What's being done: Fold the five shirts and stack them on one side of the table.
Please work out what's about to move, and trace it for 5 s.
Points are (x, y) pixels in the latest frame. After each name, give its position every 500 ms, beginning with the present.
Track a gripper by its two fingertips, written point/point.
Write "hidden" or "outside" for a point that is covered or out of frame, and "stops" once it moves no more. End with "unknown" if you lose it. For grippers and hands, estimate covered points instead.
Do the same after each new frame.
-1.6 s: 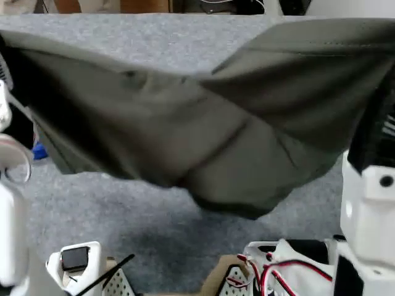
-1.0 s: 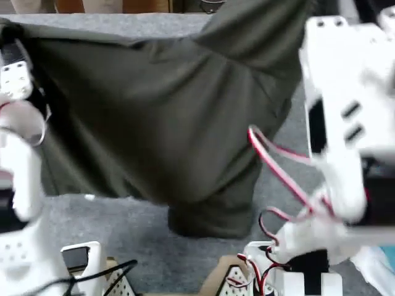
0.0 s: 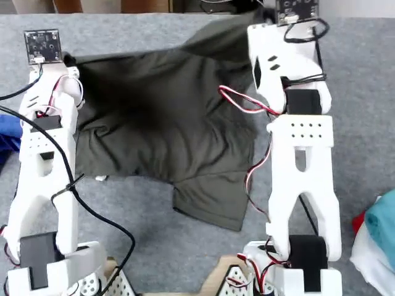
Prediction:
olive green printed T-shirt: (174, 115) (173, 132) (172, 148) (170, 155) (170, 156) (170, 156) (170, 157) stops
left gripper: (73, 61)/(65, 62) (82, 93)/(74, 94) (90, 124)/(83, 126) (94, 140)/(87, 141) (94, 143)/(88, 144) (96, 148)/(89, 150) (94, 144)/(87, 147) (91, 135)/(83, 139) (87, 130)/(80, 134) (84, 126)/(77, 129) (79, 116)/(72, 119)
right gripper: (259, 18)/(267, 18) (255, 69)/(262, 68) (250, 119)/(257, 118) (240, 175)/(246, 172) (235, 203)/(241, 200) (235, 209)/(241, 205) (231, 180)/(239, 176) (225, 128)/(234, 125) (218, 115)/(228, 113) (212, 111)/(222, 109) (217, 96)/(228, 94)

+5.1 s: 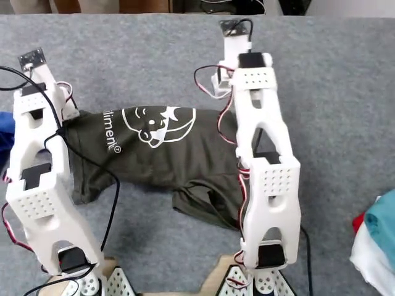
left gripper: (78, 113)/(71, 117) (79, 110)/(69, 113) (76, 108)/(63, 111) (59, 112)/(46, 117) (41, 117)/(28, 122) (50, 121)/(35, 126) (75, 125)/(60, 129) (97, 127)/(80, 130) (101, 120)/(83, 125) (101, 119)/(86, 124) (98, 116)/(82, 120)
right gripper: (218, 93)/(229, 91) (228, 83)/(239, 82) (238, 75)/(249, 75) (248, 75)/(259, 75) (258, 75)/(269, 76) (253, 85)/(265, 85) (238, 101)/(250, 100) (226, 115)/(237, 113) (222, 123)/(233, 122) (224, 125)/(234, 123) (230, 118)/(240, 117)

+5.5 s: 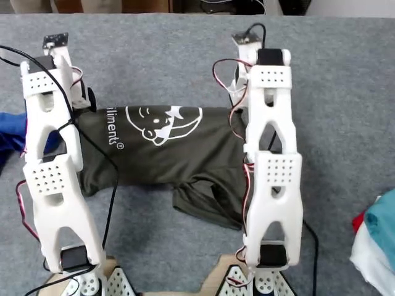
left gripper: (94, 112)/(78, 115) (89, 119)/(77, 121) (112, 151)/(98, 152) (95, 183)/(81, 187) (74, 201)/(62, 208) (62, 199)/(48, 204) (63, 193)/(49, 198) (68, 200)/(56, 206) (71, 204)/(59, 210) stops
right gripper: (235, 112)/(246, 110) (237, 132)/(247, 128) (256, 117)/(267, 114) (284, 111)/(295, 110) (308, 121)/(320, 121) (303, 138)/(315, 138) (267, 173)/(278, 169) (204, 197)/(214, 189) (188, 201)/(198, 194) (187, 207)/(196, 200) (184, 217)/(193, 209)

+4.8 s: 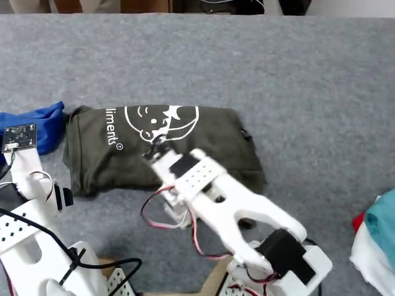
right gripper: (181, 221)/(189, 213) (189, 212)/(197, 203) (196, 195)/(207, 188) (192, 191)/(206, 185) (192, 192)/(206, 187) (195, 194)/(204, 190) (197, 195)/(204, 191) (187, 208)/(193, 203) (188, 221)/(193, 215) (197, 229)/(202, 223) (200, 228)/(204, 222)

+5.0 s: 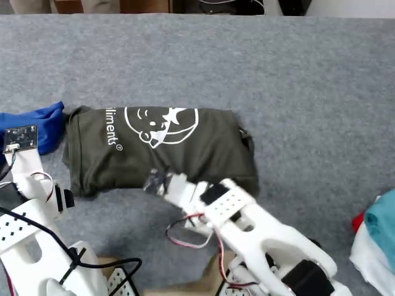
olive green printed T-shirt: (167, 157) (166, 158) (161, 154) (156, 149) (153, 147) stops
left gripper: (72, 206)/(60, 212) (72, 206)/(60, 212) (72, 206)/(60, 212) (74, 206)/(63, 211) (76, 205)/(64, 211) (76, 205)/(64, 211) (75, 203)/(63, 209) (78, 159)/(63, 163) (81, 138)/(66, 139) (82, 116)/(69, 119) (87, 117)/(74, 119)
right gripper: (200, 228)/(204, 222) (203, 213)/(207, 207) (204, 190)/(207, 183) (204, 169)/(207, 161) (200, 147)/(202, 139) (199, 137)/(203, 126) (210, 145)/(217, 133) (217, 131)/(225, 121) (233, 109)/(242, 101) (238, 105)/(247, 97) (238, 110)/(247, 102)

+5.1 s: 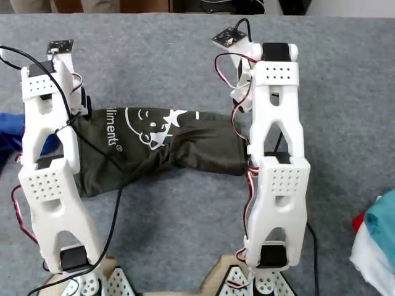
olive green printed T-shirt: (152, 146) (152, 146) (152, 146) (152, 145) (153, 140) (154, 138) (153, 139) (153, 139) (152, 134) (150, 126) (145, 115)
left gripper: (89, 118)/(75, 120) (81, 122)/(71, 124) (83, 131)/(76, 132) (82, 129)/(76, 130) (84, 109)/(78, 111) (88, 98)/(81, 101) (85, 116)/(73, 117) (81, 111)/(75, 113) (81, 97)/(75, 100) (87, 81)/(80, 84) (94, 58)/(87, 61)

